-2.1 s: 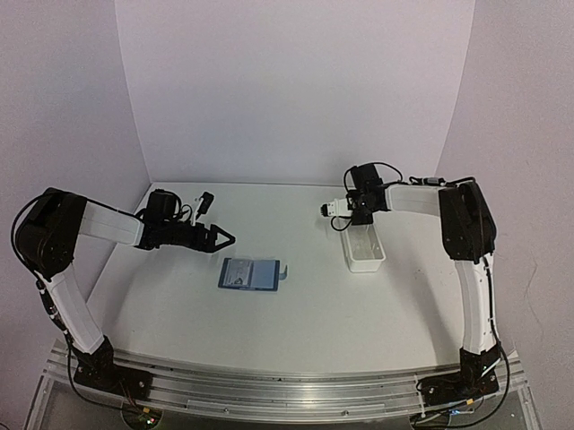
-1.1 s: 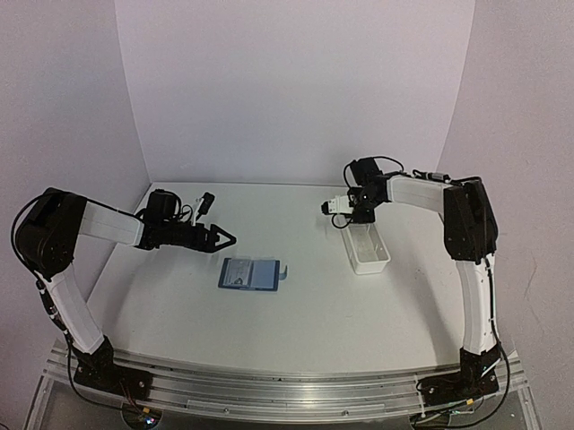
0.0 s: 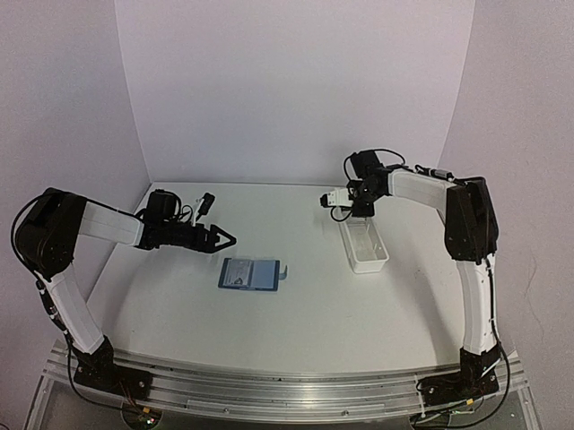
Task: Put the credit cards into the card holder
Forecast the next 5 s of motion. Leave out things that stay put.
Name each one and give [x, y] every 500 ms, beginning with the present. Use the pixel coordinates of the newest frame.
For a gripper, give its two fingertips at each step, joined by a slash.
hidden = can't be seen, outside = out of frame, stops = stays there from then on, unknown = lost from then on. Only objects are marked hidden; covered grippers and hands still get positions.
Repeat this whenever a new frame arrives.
black credit card: hidden hidden [316, 181] [254, 170] [239, 171] [236, 180] [237, 218] [240, 263] [243, 264] [246, 268] [248, 274]
robot's left gripper: [219, 239]/[234, 242] [220, 239]/[235, 241] [224, 224]/[234, 228] [229, 189]/[229, 196] [231, 175]/[229, 177] [232, 177]/[232, 178] [227, 240]/[227, 240] [237, 265]/[237, 265] [239, 266]/[239, 266] [242, 271]/[242, 271] [243, 275]/[243, 275]
robot's right gripper: [351, 207]/[351, 207] [350, 205]/[350, 205] [311, 145]/[311, 145] [257, 160]/[257, 160] [244, 167]/[244, 167] [244, 168]/[244, 168] [270, 232]/[290, 234] [271, 268]/[284, 268] [270, 269]/[283, 269] [267, 268]/[280, 268] [266, 267]/[277, 268]

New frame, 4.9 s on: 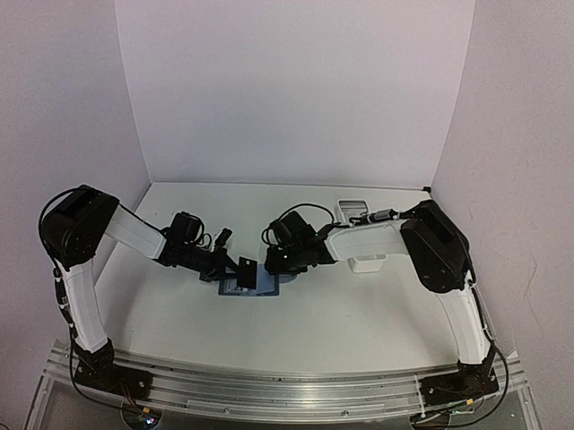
black credit card: [248, 273] [248, 272] [246, 270] [245, 270] [244, 270] [243, 269] [237, 268] [240, 269] [241, 269] [243, 274] [244, 278]
robot's left gripper: [243, 274]/[243, 274] [244, 274]/[244, 274] [240, 272]/[241, 272] [240, 272]/[240, 272] [239, 272]/[239, 272] [238, 272]/[238, 272] [232, 270]/[232, 270] [235, 270]/[235, 269] [236, 271]/[236, 271] [238, 276]/[238, 276] [240, 284]/[240, 283]

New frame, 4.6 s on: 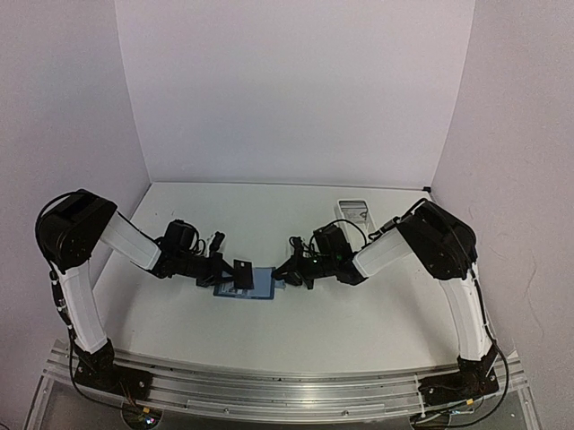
black credit card: [243, 275] [245, 279] [245, 282] [249, 283] [258, 283] [261, 282] [263, 280] [264, 280] [266, 280] [264, 279] [260, 278]
robot's left gripper: [238, 277]/[239, 277] [241, 284]/[241, 283] [238, 284]/[239, 284] [246, 285]/[246, 284] [251, 285]/[259, 279] [245, 284]/[261, 275] [227, 261]/[244, 253] [217, 281]/[230, 274] [223, 283]/[232, 277] stops
robot's right gripper: [274, 275]/[274, 275] [274, 276]/[274, 276] [274, 276]/[274, 276] [274, 276]/[274, 276] [274, 276]/[274, 276] [275, 275]/[275, 275] [275, 267]/[281, 272] [269, 240]/[281, 245] [267, 264]/[278, 268] [269, 271]/[279, 275] [263, 269]/[271, 273]

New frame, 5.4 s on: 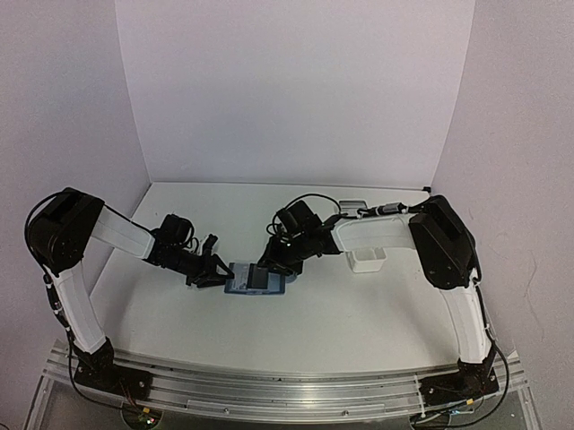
robot's left gripper: [225, 282]/[233, 277] [219, 264]/[227, 264] [237, 274]/[245, 272] [247, 277]/[252, 276] [253, 277]/[253, 277] [252, 279]/[252, 279] stops
robot's right gripper: [258, 266]/[267, 270] [261, 271]/[270, 275] [260, 271]/[269, 275] [261, 270]/[269, 275] [262, 271]/[272, 276] [266, 272]/[276, 278] [264, 272]/[273, 278] [270, 266]/[280, 271] [261, 263]/[269, 268] [261, 277]/[270, 283] [263, 282]/[264, 283]

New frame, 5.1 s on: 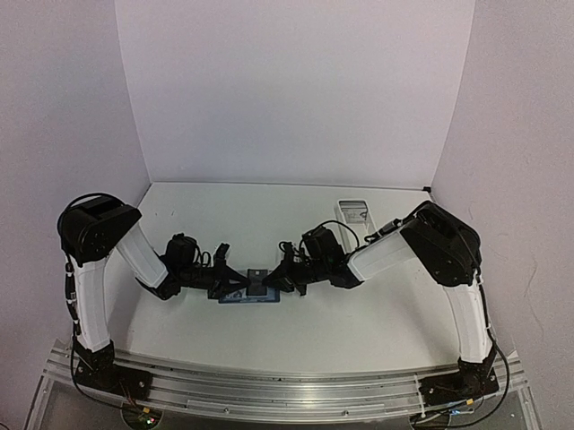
robot's left gripper: [250, 283]/[250, 283] [245, 273]/[252, 264] [222, 278]/[233, 271] [220, 280]/[231, 276] [229, 280]/[237, 277] [224, 279]/[232, 276] [224, 237]/[235, 237] [228, 232]/[243, 234] [224, 242]/[241, 243] stops
robot's right gripper: [263, 283]/[263, 283] [266, 278]/[266, 278] [261, 268]/[261, 268] [259, 273]/[259, 273] [239, 276]/[247, 279] [234, 271]/[243, 274] [267, 222]/[282, 226] [351, 183]/[365, 160] [353, 217]/[349, 187] stops

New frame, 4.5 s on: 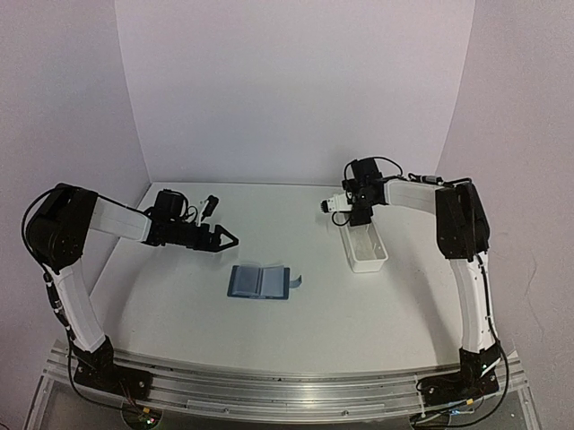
white plastic tray: [361, 236] [360, 236] [360, 235] [360, 233] [359, 232] [359, 231] [359, 234] [358, 232] [355, 229] stops
robot's right gripper: [352, 219]/[347, 191] [351, 215]/[347, 190] [351, 211]/[349, 194] [351, 211]/[350, 201] [351, 206]/[350, 206] [351, 208]/[351, 208] [352, 209]/[352, 209] [352, 205]/[352, 205] [351, 202]/[351, 202] stops

